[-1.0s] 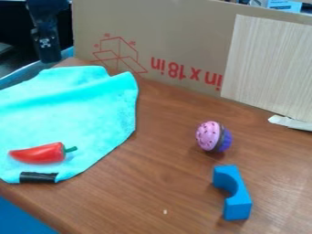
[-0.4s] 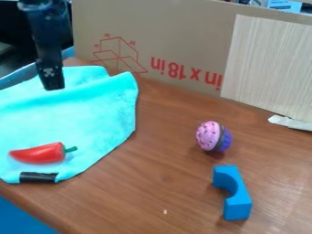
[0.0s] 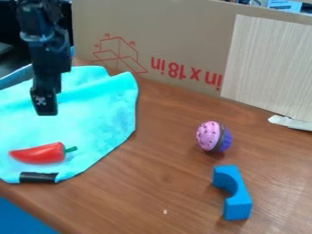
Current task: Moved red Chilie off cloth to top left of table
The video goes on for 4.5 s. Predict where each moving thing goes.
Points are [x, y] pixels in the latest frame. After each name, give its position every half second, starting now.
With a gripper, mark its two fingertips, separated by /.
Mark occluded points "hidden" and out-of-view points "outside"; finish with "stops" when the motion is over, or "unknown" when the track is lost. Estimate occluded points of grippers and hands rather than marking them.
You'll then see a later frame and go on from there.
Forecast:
red chili pepper: [42, 154] [42, 154] [42, 154] [42, 154] [42, 154] [42, 152] [46, 137] [84, 119] [128, 110] [159, 108]
black robot gripper: [47, 114]/[53, 93] [38, 138]/[51, 115] [23, 152]/[38, 126] [22, 159]/[33, 132] [34, 168]/[43, 141] [35, 162]/[42, 145] [40, 146]/[46, 131] [83, 127]/[83, 113] [132, 117]/[127, 104] [169, 113]/[156, 101]

